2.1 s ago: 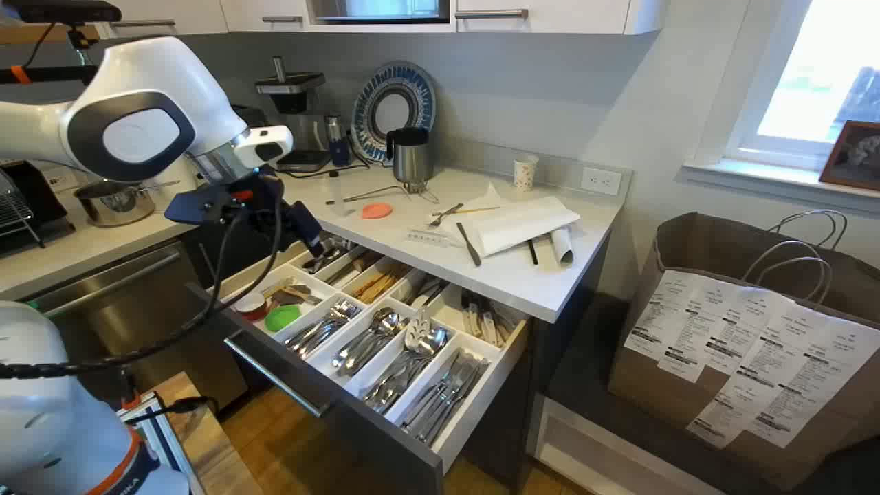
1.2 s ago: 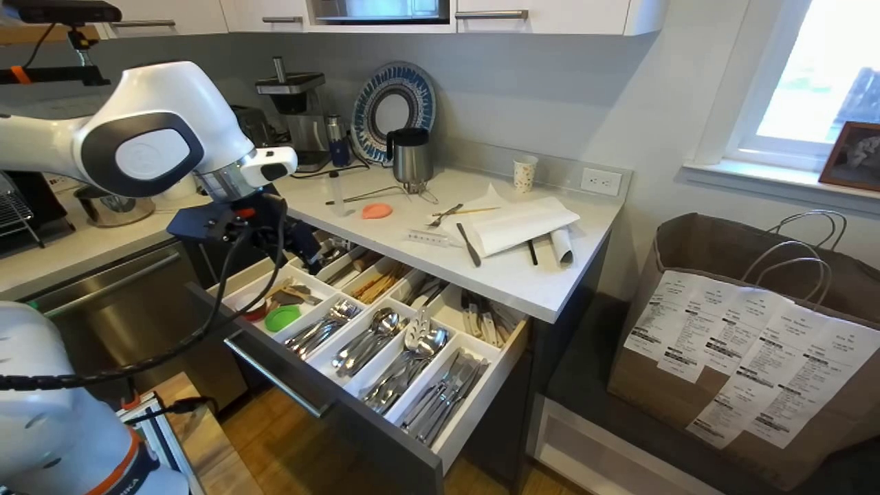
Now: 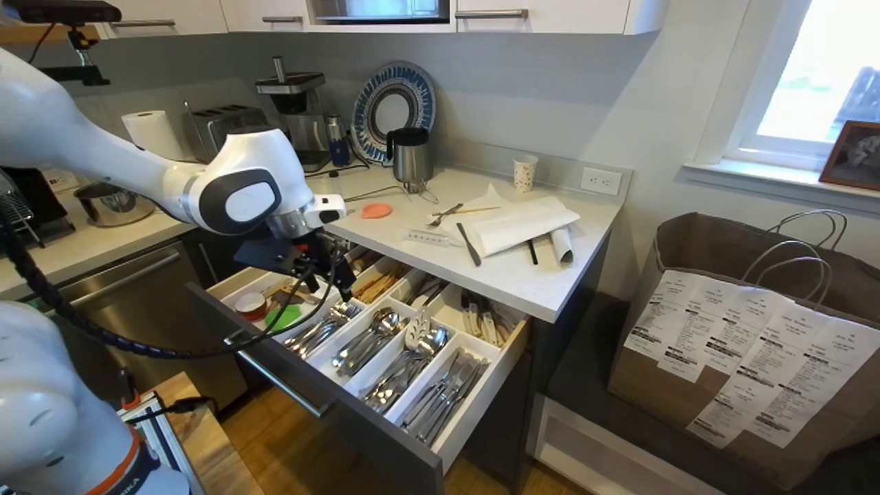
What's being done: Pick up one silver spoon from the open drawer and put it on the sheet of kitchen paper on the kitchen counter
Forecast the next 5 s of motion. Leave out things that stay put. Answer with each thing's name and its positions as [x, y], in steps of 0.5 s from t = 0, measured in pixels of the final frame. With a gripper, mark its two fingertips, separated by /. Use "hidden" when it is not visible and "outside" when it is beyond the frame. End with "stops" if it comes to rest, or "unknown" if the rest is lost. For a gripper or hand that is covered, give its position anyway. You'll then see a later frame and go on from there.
gripper: [348, 299]/[317, 292] [364, 320]/[337, 307] [375, 332]/[349, 318] [375, 331]/[349, 318] [375, 336]/[354, 326] [374, 338]/[359, 330] [375, 339]/[364, 334] [374, 340]/[369, 337] [374, 339]/[371, 338] [376, 334]/[374, 333] [376, 329]/[373, 328]

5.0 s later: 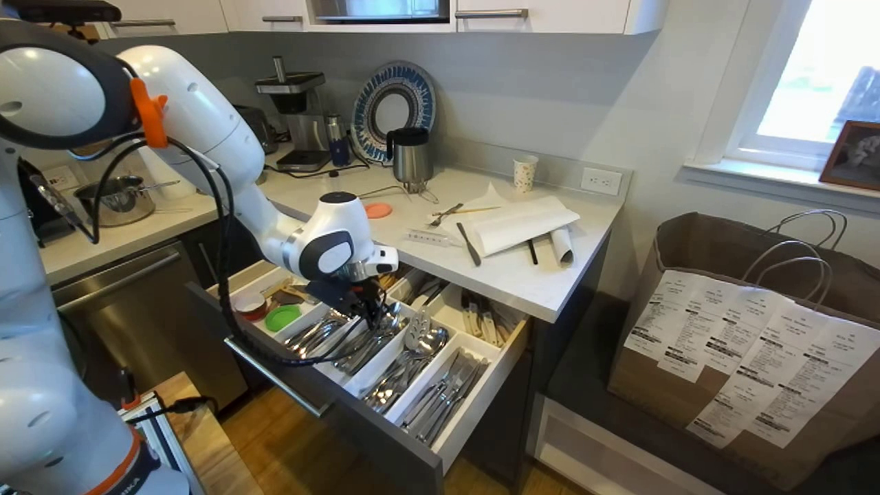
silver spoon: [373, 340] [373, 340] [373, 340] [373, 340] [373, 340] [372, 338] [371, 328] [366, 290] [359, 267] [362, 244] [378, 206]
gripper: [376, 329]/[373, 328] [377, 335]/[375, 334] [374, 343]/[372, 342] [374, 343]/[371, 341] [374, 342]/[371, 341] [374, 337]/[372, 336] [377, 323]/[374, 322] [373, 287]/[370, 287] [367, 267]/[365, 267] [366, 235]/[364, 235] [390, 203]/[388, 202]

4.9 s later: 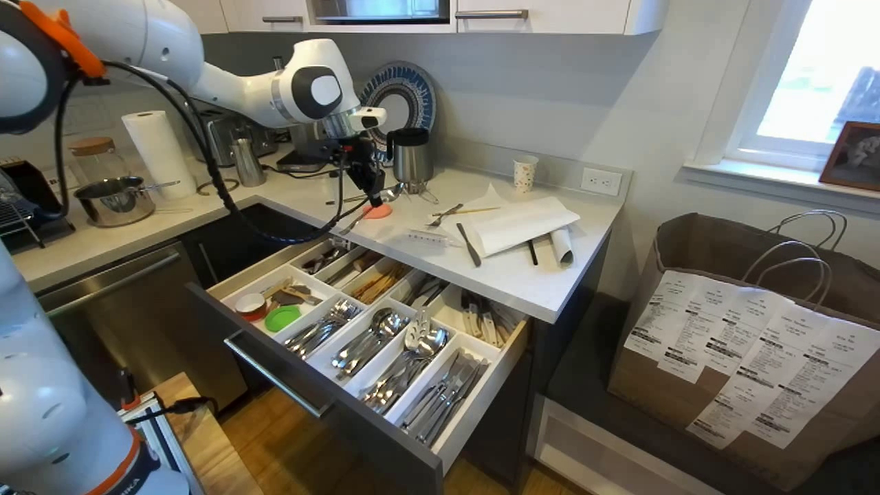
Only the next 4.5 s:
silver spoon: [371, 208] [397, 201] [423, 193] [438, 196] [452, 201] [465, 206] [475, 219] [477, 227] stops
gripper: [379, 206]/[378, 206] [416, 198]/[415, 197] [430, 196]/[430, 195] [434, 194]/[434, 193] [448, 205]/[449, 204] [468, 207]/[469, 205] [479, 222]/[481, 220] [474, 227]/[481, 220] [455, 199]/[465, 183] [445, 186]/[445, 171]

